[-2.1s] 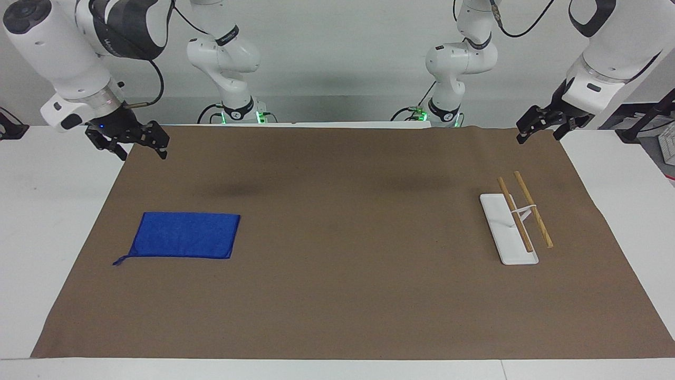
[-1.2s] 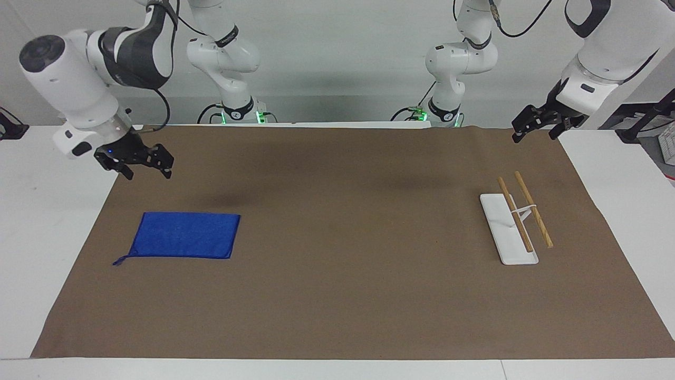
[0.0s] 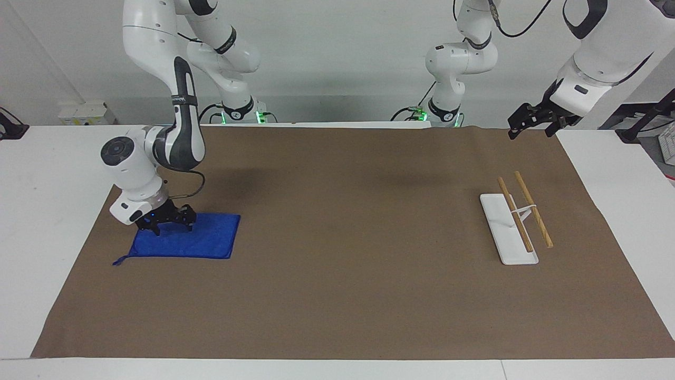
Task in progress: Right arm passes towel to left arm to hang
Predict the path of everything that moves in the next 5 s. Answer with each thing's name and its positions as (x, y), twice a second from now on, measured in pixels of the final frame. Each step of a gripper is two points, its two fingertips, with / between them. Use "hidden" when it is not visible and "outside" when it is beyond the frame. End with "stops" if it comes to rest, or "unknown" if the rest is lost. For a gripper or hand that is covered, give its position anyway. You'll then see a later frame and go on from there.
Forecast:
blue towel: (185, 234) (185, 234) (187, 235) (210, 227) (292, 198) (365, 181) (419, 166) (423, 167) (425, 166) (426, 166) (427, 173)
robot's left gripper: (514, 136)/(548, 133) (514, 136)/(547, 133) (514, 137)/(547, 132) (511, 146)/(538, 134) (505, 169)/(505, 145) (495, 180)/(482, 155) (467, 183)/(455, 158) (457, 184)/(446, 161) (452, 186)/(442, 170) (447, 180)/(446, 179) (447, 180)/(447, 180)
robot's right gripper: (160, 234)/(190, 230) (166, 235)/(191, 231) (177, 234)/(181, 234) (199, 215)/(201, 215) (289, 184)/(290, 184) (366, 174)/(367, 174) (416, 156)/(417, 157) (418, 157)/(419, 158) stops

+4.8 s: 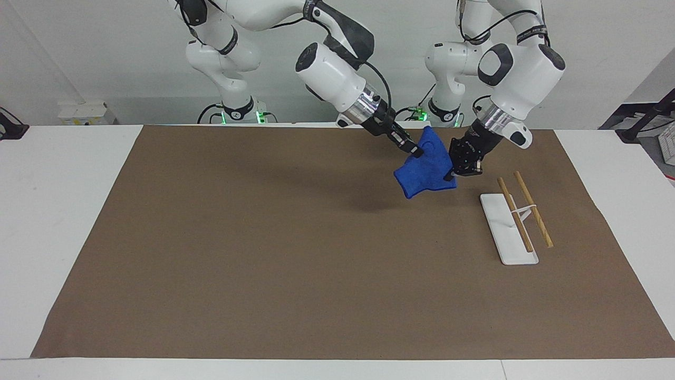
blue towel: (427, 167) (426, 181) (430, 192) (465, 201) (503, 209) (519, 215) (529, 218) (537, 218) (534, 218) (528, 217) (528, 215)
robot's left gripper: (447, 180)/(447, 180) (448, 181)/(447, 180) (452, 184)/(452, 183) (485, 191)/(484, 190) (529, 195)/(528, 195) (545, 202)/(544, 202) (564, 205)/(563, 205) (582, 205)/(581, 205) (571, 201)/(571, 201) (563, 200)/(563, 199) (572, 197)/(572, 196)
robot's right gripper: (421, 154)/(421, 155) (418, 151)/(423, 157) (357, 166)/(383, 165) (220, 186)/(254, 184) (136, 158)/(173, 158) (137, 154)/(173, 155) (137, 155)/(173, 155) (134, 153)/(170, 154) (128, 152)/(165, 154) stops

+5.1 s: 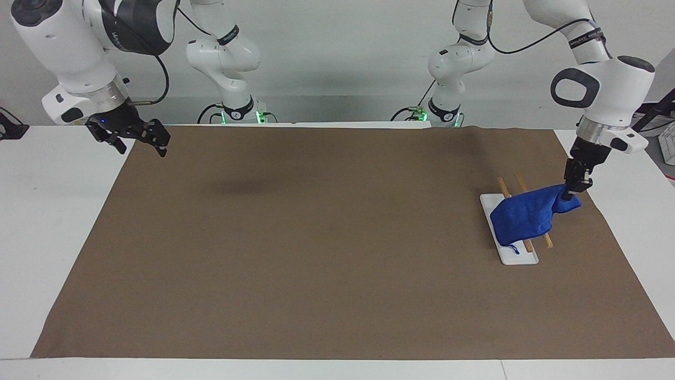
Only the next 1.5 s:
robot's left gripper: (568, 199)/(567, 198) (573, 202)/(569, 192) (601, 197)/(597, 176) (563, 168)/(584, 154)

